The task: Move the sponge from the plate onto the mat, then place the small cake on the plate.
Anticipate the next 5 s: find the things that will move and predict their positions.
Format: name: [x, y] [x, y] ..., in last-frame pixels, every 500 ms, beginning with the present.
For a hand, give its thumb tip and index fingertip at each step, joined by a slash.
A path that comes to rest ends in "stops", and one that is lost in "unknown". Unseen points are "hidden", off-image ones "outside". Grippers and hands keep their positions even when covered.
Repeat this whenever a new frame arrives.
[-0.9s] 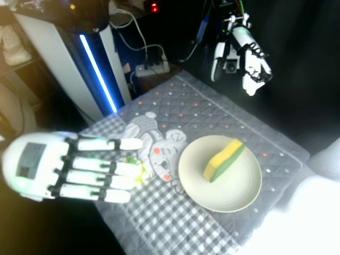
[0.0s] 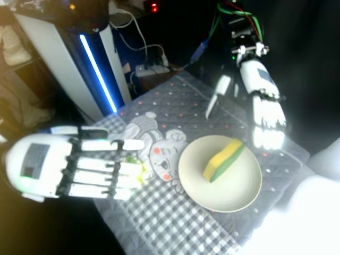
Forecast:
yellow and green sponge: [224, 160] [221, 155] [219, 149] [208, 124] [194, 102] [190, 106] [194, 117] [195, 120] stops
left robot hand: [108, 133]/[144, 145] [109, 135]/[146, 146] [111, 137]/[147, 148] [112, 137]/[149, 147] [112, 138]/[150, 145] [112, 141]/[149, 149] [113, 141]/[149, 150] [116, 139]/[154, 144] [117, 150]/[156, 156] [121, 156]/[155, 160] [125, 161]/[154, 165]
right robot hand: [207, 118]/[258, 147] [210, 127]/[248, 153] [212, 135]/[237, 159] [206, 114]/[218, 137] [195, 93]/[197, 114] [187, 98]/[191, 121] [183, 98]/[197, 122] [185, 91]/[209, 109] [181, 82]/[214, 100] [182, 84]/[213, 102] [182, 86]/[212, 103]

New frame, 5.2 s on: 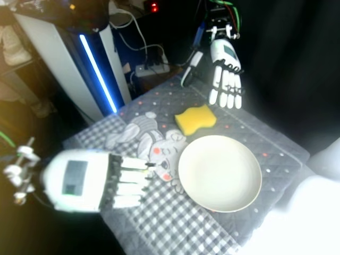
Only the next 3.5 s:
small green and white cake: [134, 171] hidden hidden hidden hidden hidden [234, 164] [234, 164]
left robot hand: [126, 163]/[154, 166] [161, 159]/[186, 158] [186, 153]/[217, 152] [211, 148]/[247, 146] [203, 140]/[245, 140] [173, 130]/[221, 133] [135, 128]/[177, 138] [95, 137]/[118, 156]
right robot hand: [183, 87]/[211, 104] [183, 87]/[212, 105] [181, 89]/[208, 107] [180, 91]/[203, 110] [183, 87]/[208, 103] [189, 81]/[220, 92] [196, 73]/[234, 81] [200, 65]/[250, 75]

